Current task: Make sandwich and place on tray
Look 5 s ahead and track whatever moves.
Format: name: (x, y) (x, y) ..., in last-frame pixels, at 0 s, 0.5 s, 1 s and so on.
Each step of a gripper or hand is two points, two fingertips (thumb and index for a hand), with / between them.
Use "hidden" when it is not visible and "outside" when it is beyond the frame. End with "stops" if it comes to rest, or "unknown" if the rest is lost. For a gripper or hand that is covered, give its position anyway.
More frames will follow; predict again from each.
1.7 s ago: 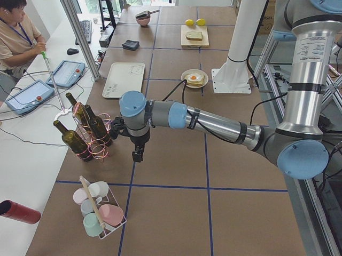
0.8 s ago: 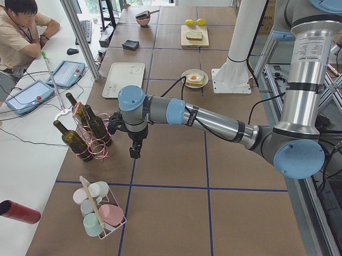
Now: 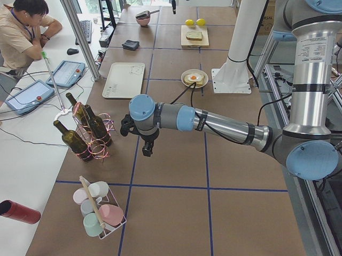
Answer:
top bread slice: (194, 36) (194, 36) (194, 36) (194, 36) (194, 36) (194, 37) (193, 37) (191, 39) (190, 48) (189, 61) (192, 71)
hand on the left: (36, 28)/(37, 25) (45, 31)/(47, 31) (50, 33)/(53, 34) stops
robot's left gripper: (150, 152)/(155, 134) (147, 148)/(154, 131) (146, 145)/(153, 129) (145, 142)/(152, 125) (145, 141)/(152, 124) (145, 140)/(153, 123) (145, 139)/(153, 122) stops
robot's right gripper: (174, 15)/(173, 13) (181, 24)/(181, 22) (187, 31)/(188, 29) (190, 33)/(191, 31) (191, 34)/(192, 32) (192, 34)/(192, 33) (192, 33)/(192, 33) (191, 34)/(191, 34) (184, 43)/(184, 43) (186, 59)/(187, 59) (190, 68)/(190, 68)

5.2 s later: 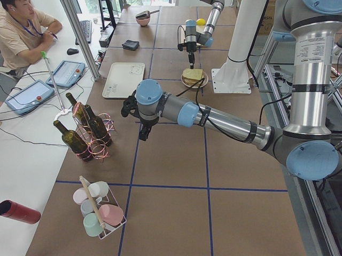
robot's left gripper: (145, 137)/(153, 120) (146, 136)/(153, 120) (150, 130)/(157, 114) (161, 114)/(165, 99) (171, 99)/(172, 85) (184, 93)/(183, 82) (187, 87)/(186, 82) (189, 89)/(188, 85) (192, 89)/(191, 85) (195, 90)/(194, 86) (195, 88)/(195, 87)
robot's right gripper: (191, 69)/(191, 69) (192, 70)/(192, 71) (192, 71)/(192, 71) (192, 70)/(192, 70) (188, 58)/(190, 60) (175, 39)/(179, 42) (172, 36)/(176, 38) stops

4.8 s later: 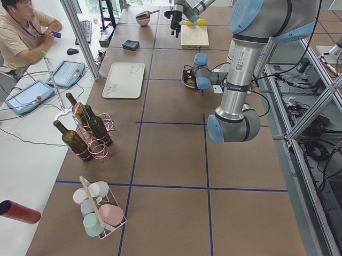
top bread slice: (193, 75) (188, 69) (184, 63) (169, 62) (147, 67) (128, 73) (121, 72) stops
round white plate: (194, 78) (190, 72) (186, 65) (172, 64) (149, 70) (130, 76) (123, 75) stops
bread slice with fried egg: (194, 79) (190, 72) (185, 66) (171, 65) (149, 70) (130, 77) (123, 76) stops
robot's left gripper: (195, 89)/(195, 86) (195, 86)/(195, 86) (195, 76)/(195, 76) (181, 71)/(181, 71) (158, 77)/(158, 76) (142, 81)/(141, 81) (133, 81)/(133, 80) (133, 81)/(131, 78) (137, 85)/(135, 81) (147, 100)/(147, 96) (141, 122)/(143, 116)
robot's right gripper: (172, 36)/(176, 38) (172, 36)/(176, 38) (172, 34)/(176, 36) (173, 29)/(177, 31) (177, 27)/(180, 29) (179, 26)/(182, 28) (179, 26)/(182, 28) (179, 26)/(182, 28) (179, 27)/(182, 29) (177, 23)/(179, 24) (174, 19)/(176, 19)

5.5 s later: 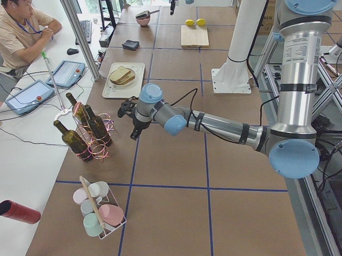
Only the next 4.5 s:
hand on the left: (50, 30)/(53, 33) (40, 39)/(43, 43) (40, 42)/(43, 46) (45, 40)/(48, 43) (51, 37)/(54, 40) stops
hand on the right: outside (37, 46)/(37, 51) (37, 45)/(38, 50) (37, 43)/(38, 48) (37, 41)/(39, 45) (37, 41)/(38, 45) (36, 42)/(37, 45) (35, 42)/(35, 46) (33, 42)/(32, 46) (33, 42)/(32, 46)
robot's left gripper: (133, 140)/(137, 134) (126, 155)/(131, 148) (129, 158)/(135, 149) (138, 164)/(145, 151) (155, 177)/(161, 158) (147, 183)/(155, 164) (144, 184)/(152, 165) (148, 185)/(155, 166) stops
robot's right gripper: (170, 15)/(171, 14) (166, 11)/(167, 10) (163, 8)/(164, 5) outside outside stops

